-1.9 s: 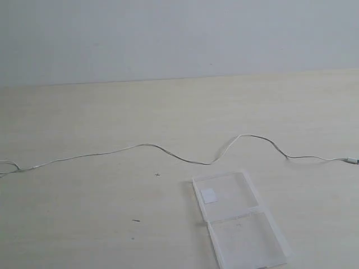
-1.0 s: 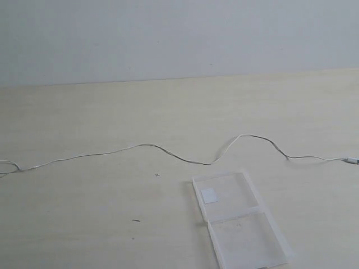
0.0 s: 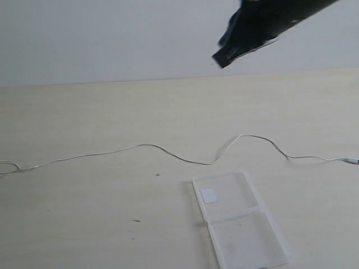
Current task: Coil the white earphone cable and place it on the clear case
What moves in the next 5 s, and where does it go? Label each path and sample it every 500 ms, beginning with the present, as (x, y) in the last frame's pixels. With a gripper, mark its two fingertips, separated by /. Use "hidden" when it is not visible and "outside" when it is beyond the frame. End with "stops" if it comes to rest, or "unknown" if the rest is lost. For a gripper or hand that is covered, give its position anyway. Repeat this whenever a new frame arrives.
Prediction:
white earphone cable: (171, 154) (171, 154) (171, 154) (171, 154) (171, 154) (171, 155) (168, 146) (149, 110) (113, 78) (91, 77) (88, 72)
robot's right gripper: (214, 53)/(214, 52) (129, 121)/(131, 118) (131, 142)/(141, 128) (140, 145)/(150, 133) (144, 149)/(155, 138) (151, 149)/(151, 149) (148, 130)/(148, 130) (113, 51)/(113, 51) outside outside outside

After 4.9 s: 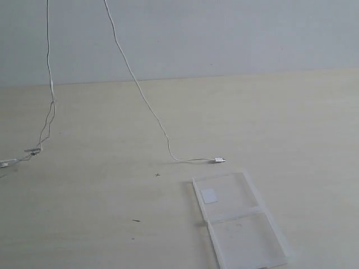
white earphone cable: (87, 73) (93, 70) (139, 73) (114, 73) (129, 82) (153, 78) (114, 84) (127, 89) (128, 90) (115, 87) (120, 87)
robot's left gripper: outside outside outside outside (60, 95)/(62, 97) (65, 85)/(95, 98) (98, 81)/(125, 92) (105, 84)/(131, 94) (111, 86)/(135, 99) (124, 84)/(135, 90) (134, 78)/(134, 78)

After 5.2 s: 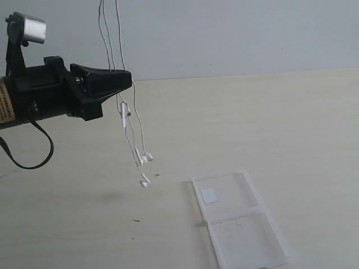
white earphone cable: (122, 87) (112, 76) (107, 59) (109, 99) (98, 104) (96, 90) (105, 80) (106, 71) (105, 67) (100, 51) (102, 41)
robot's left gripper: (134, 79)/(134, 79) (127, 70)/(128, 71) (102, 39)/(103, 39) (93, 48)/(94, 48) (87, 48)/(88, 48) (85, 32)/(86, 32) outside outside outside outside outside
robot's right gripper: outside outside outside (185, 110)/(186, 110) (164, 89)/(191, 66) (162, 92)/(198, 70) (125, 84)/(160, 60) (101, 76)/(137, 55) (84, 56)/(130, 38) (70, 49)/(116, 38) (72, 53)/(104, 47)

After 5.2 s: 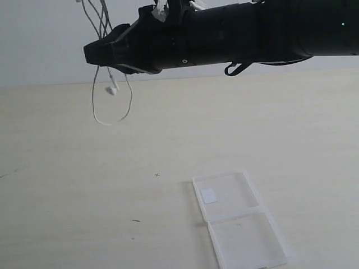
white earphone cable: (103, 36) (112, 40) (109, 47) (106, 54) (103, 59) (101, 61) (109, 52) (132, 54) (153, 40) (157, 59) (161, 62)
robot's left gripper: outside outside outside outside outside outside outside outside (88, 32)/(89, 32) (115, 71)/(115, 71) (126, 82)/(126, 82)
robot's right gripper: (85, 55)/(94, 53) (102, 43)/(111, 40) (106, 48)/(115, 45) (86, 58)/(113, 46) (87, 61)/(114, 48) (78, 53)/(109, 44) (88, 46)/(90, 45) (131, 68)/(133, 66) (172, 22)/(174, 20) outside outside

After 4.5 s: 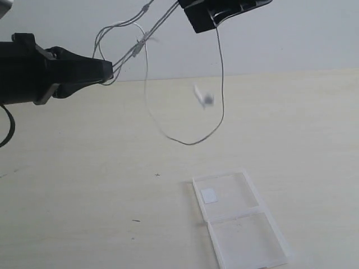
white earphone cable: (157, 59) (161, 62) (164, 65) (157, 66) (134, 62) (117, 58) (128, 57) (137, 58) (150, 56) (168, 53) (183, 39)
robot's left gripper: (115, 71)/(115, 71) (126, 82)/(126, 82) (133, 57)/(133, 57) outside outside outside outside outside outside outside (93, 3)/(94, 3)
robot's right gripper: outside outside (180, 11)/(182, 9) (168, 60)/(170, 58) (119, 85)/(147, 67) (103, 57)/(142, 41) (101, 48)/(141, 32) (100, 43)/(141, 27) (120, 34)/(125, 32) (151, 53)/(151, 53) (176, 19)/(176, 19)

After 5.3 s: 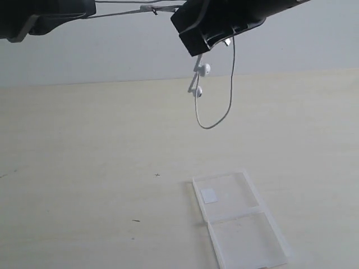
white earphone cable: (185, 39) (180, 55) (174, 65) (175, 62) (182, 48) (186, 62) (283, 120) (265, 163) (248, 212) (251, 226) (246, 220)
robot's left gripper: (93, 3)/(94, 3) (93, 8)/(93, 8) (95, 10)/(95, 9) (95, 7)/(95, 7) (103, 16)/(104, 16) (115, 29)/(128, 30) (90, 48)/(110, 52) (100, 78)/(100, 78) (109, 94)/(109, 95) (117, 100)/(117, 100) (117, 100)/(117, 100)
robot's right gripper: (178, 26)/(178, 25) (173, 41)/(173, 41) (155, 66)/(155, 66) (152, 64)/(153, 64) (170, 25)/(170, 25) (198, 56)/(198, 56) (292, 95)/(292, 95) (274, 137)/(274, 137) (251, 195)/(251, 195) (244, 218)/(245, 218) (226, 218)/(248, 203)

